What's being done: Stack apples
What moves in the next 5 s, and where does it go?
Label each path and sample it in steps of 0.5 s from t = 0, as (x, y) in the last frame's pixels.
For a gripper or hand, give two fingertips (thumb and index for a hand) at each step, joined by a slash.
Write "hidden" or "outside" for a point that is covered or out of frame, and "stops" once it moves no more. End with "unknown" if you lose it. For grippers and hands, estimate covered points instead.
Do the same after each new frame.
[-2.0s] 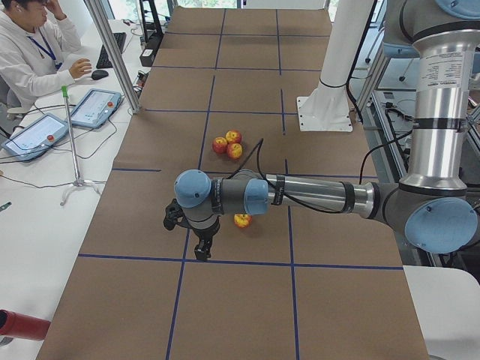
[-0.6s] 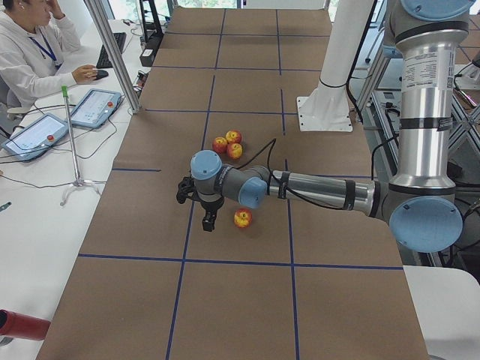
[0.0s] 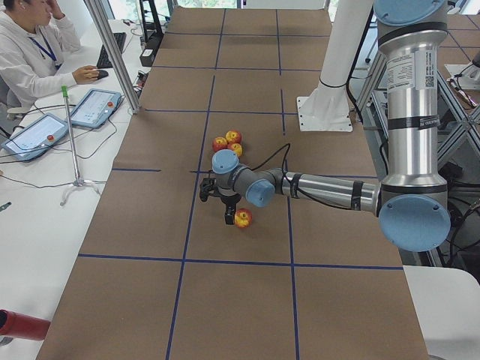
red-yellow apple: (242, 218) (242, 218) (242, 217) (241, 213) (234, 187) (225, 150) (228, 143) (231, 136) stops
black robot gripper: (229, 224)/(231, 214) (235, 226)/(237, 215) (240, 226)/(241, 215) (239, 223)/(241, 211) (234, 197)/(235, 186) (225, 159)/(226, 150) (229, 151)/(229, 143) (232, 144)/(232, 135) stops
hand on the right: (48, 7)/(45, 0) (48, 7)/(45, 0) (47, 7)/(44, 0) (47, 7)/(44, 0) (54, 7)/(53, 0) (63, 7)/(65, 1) (61, 7)/(63, 1) (59, 7)/(60, 1) (57, 13)/(58, 7) (53, 12)/(53, 6) (49, 8)/(48, 2)

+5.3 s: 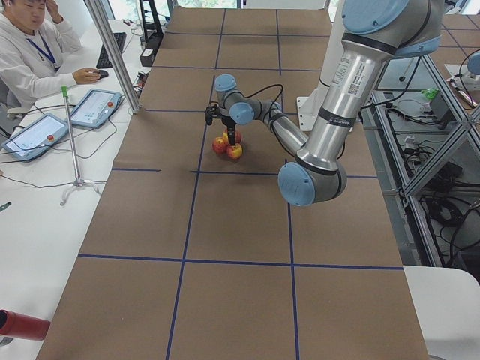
black robot gripper: (232, 146)/(232, 135) (224, 137)/(225, 128) (219, 144)/(221, 136) (218, 190)/(221, 183) (217, 236)/(221, 230) (216, 264)/(220, 260) (214, 270)/(219, 265) (212, 272)/(218, 267) (210, 269)/(214, 264) (207, 266)/(211, 262) (205, 266)/(209, 261)
hand on the right: (47, 5)/(45, 0) (48, 6)/(45, 0) (48, 6)/(46, 0) (48, 6)/(46, 0) (47, 6)/(46, 0) (62, 12)/(63, 7) (96, 25)/(102, 22) (115, 33)/(124, 31) stops

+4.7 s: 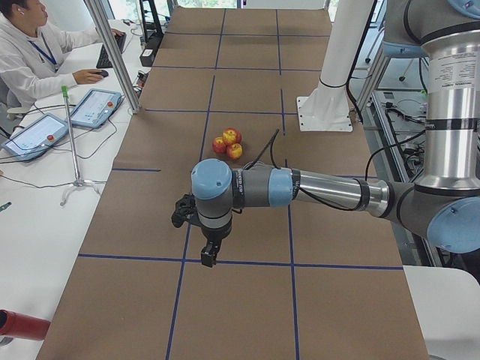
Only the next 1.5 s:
black robot gripper: (207, 266)/(211, 262) (203, 266)/(208, 261) (201, 262)/(205, 257) (199, 254)/(203, 249)

